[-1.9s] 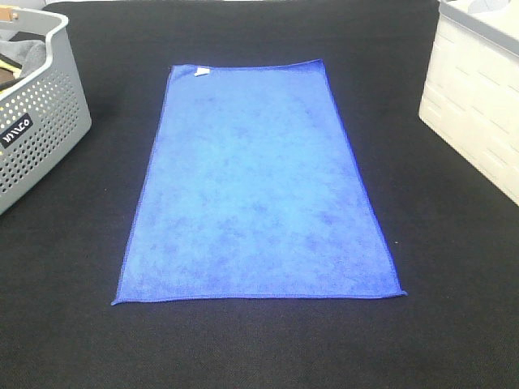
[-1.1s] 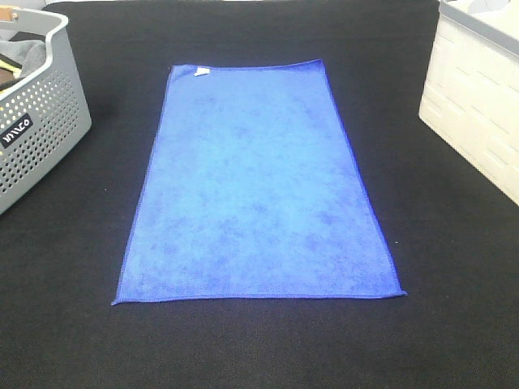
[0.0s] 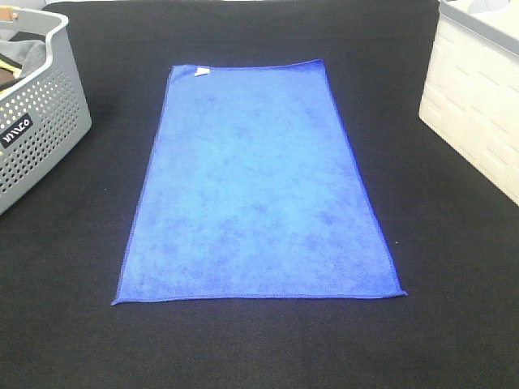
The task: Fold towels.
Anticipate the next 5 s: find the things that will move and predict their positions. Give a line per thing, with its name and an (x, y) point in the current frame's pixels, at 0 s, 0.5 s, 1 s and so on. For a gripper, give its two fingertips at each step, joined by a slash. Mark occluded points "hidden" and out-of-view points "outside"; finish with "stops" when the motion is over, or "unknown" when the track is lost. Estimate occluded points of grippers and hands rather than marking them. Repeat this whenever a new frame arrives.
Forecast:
left gripper: outside outside outside outside outside outside (75, 258)/(26, 288) (124, 257)/(78, 284) (159, 248)/(116, 275) (191, 242)/(151, 266) (171, 255)/(154, 266)
right gripper: outside outside outside outside outside outside (435, 250)/(498, 267) (395, 245)/(448, 262) (364, 242)/(411, 261) (335, 241)/(375, 261) (355, 260)/(372, 270)

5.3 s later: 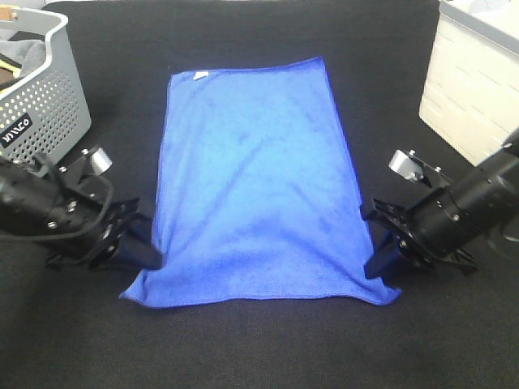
blue towel: (257, 191) (244, 252) (240, 243) (240, 192) (233, 163) (238, 151) (238, 155) stops
left gripper: (161, 262)/(156, 267) (104, 349)/(99, 357) (97, 324)/(92, 332) (124, 198)/(120, 203) (139, 111)/(135, 114) (164, 96)/(158, 99) (186, 97)/(148, 108) (192, 125)/(153, 134) (163, 151)/(114, 164) (152, 177)/(108, 191) (161, 178)/(125, 191)
right gripper: (366, 271)/(371, 275) (392, 341)/(396, 348) (387, 298)/(391, 304) (360, 168)/(365, 172) (334, 103)/(340, 107) (324, 97)/(330, 101) (312, 98)/(349, 111) (314, 111)/(355, 129) (333, 118)/(374, 139) (333, 152)/(374, 172) (316, 161)/(354, 177)

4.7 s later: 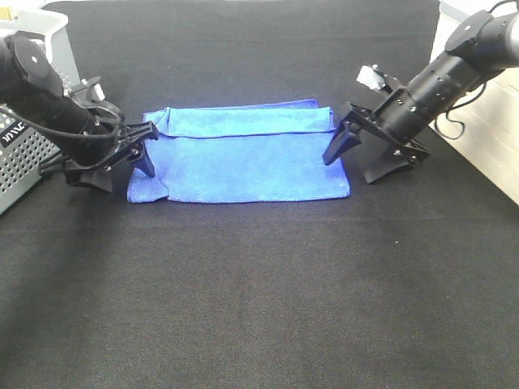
blue towel: (238, 155) (240, 155) (242, 156) (249, 185) (245, 220) (246, 183) (246, 179) (247, 178) (247, 179) (240, 179) (218, 177)
left gripper: (153, 174)/(110, 190) (165, 180)/(132, 192) (155, 197)/(149, 198) (132, 221)/(126, 221) (107, 270)/(101, 271) (127, 173)/(122, 175) (139, 172)/(124, 175) (157, 175)/(117, 185) (159, 178)/(111, 192) (150, 176)/(106, 190) (123, 163)/(100, 170)
right gripper: (326, 161)/(367, 180) (312, 161)/(348, 175) (333, 180)/(339, 181) (362, 211)/(367, 213) (378, 244)/(383, 246) (369, 171)/(374, 173) (358, 164)/(373, 173) (344, 159)/(377, 178) (344, 155)/(382, 176) stops

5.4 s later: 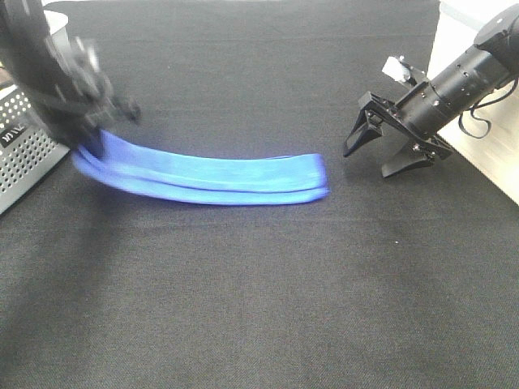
blue towel: (201, 176) (225, 169) (241, 180) stops
left gripper: (101, 153)/(96, 155) (191, 110)/(183, 111) (285, 139)/(252, 144) (304, 84)/(255, 99) (244, 55)/(203, 70) (214, 52)/(174, 66) (214, 53)/(174, 66) (196, 59)/(154, 67) (165, 30)/(118, 32) outside outside
right gripper: (345, 154)/(384, 174) (344, 155)/(383, 176) (343, 157)/(382, 179) (329, 129)/(365, 158) (245, 98)/(277, 136) (201, 130)/(230, 169) (211, 144)/(239, 182) (269, 108)/(297, 146) (338, 68)/(378, 96) (425, 76)/(480, 90) outside

